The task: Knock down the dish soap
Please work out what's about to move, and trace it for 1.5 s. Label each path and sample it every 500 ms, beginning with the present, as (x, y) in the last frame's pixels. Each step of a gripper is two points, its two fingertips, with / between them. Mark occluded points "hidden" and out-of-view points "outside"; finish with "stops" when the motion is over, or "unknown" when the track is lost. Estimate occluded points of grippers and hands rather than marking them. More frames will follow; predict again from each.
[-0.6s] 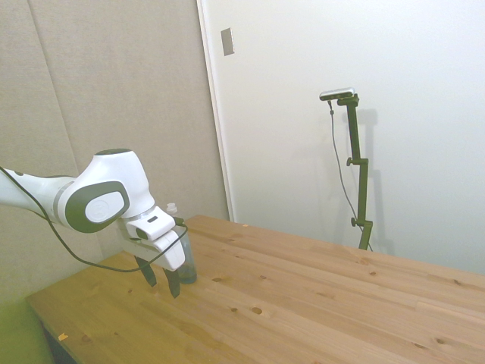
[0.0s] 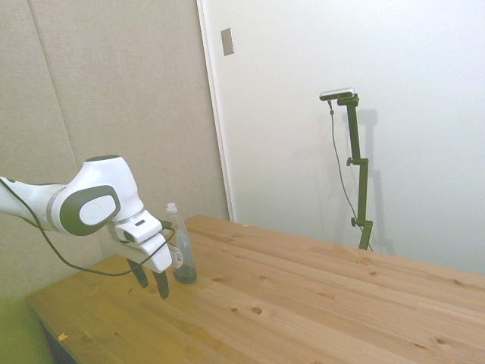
clear dish soap bottle: (180, 247) (180, 247) (180, 247) (198, 247)
gripper: (164, 293)/(146, 283) (153, 275)/(141, 268) (154, 256)/(149, 253) (182, 233)/(182, 233)

